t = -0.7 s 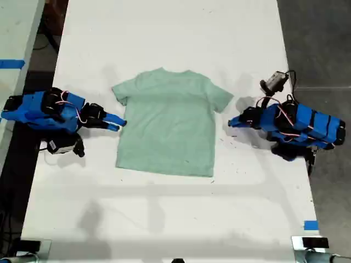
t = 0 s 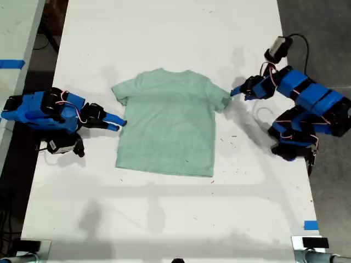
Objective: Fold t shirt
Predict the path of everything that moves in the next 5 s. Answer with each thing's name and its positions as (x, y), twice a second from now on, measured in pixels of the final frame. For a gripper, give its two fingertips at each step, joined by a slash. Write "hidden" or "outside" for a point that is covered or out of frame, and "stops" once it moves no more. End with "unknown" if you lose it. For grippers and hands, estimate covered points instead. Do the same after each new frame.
robot's right gripper: (244, 94)/(253, 99) (231, 92)/(234, 93) (211, 81)/(212, 81) (186, 105)/(190, 105) (231, 86)/(233, 86) (236, 124)/(236, 124) (237, 130)/(240, 131) (237, 131)/(239, 132) stops

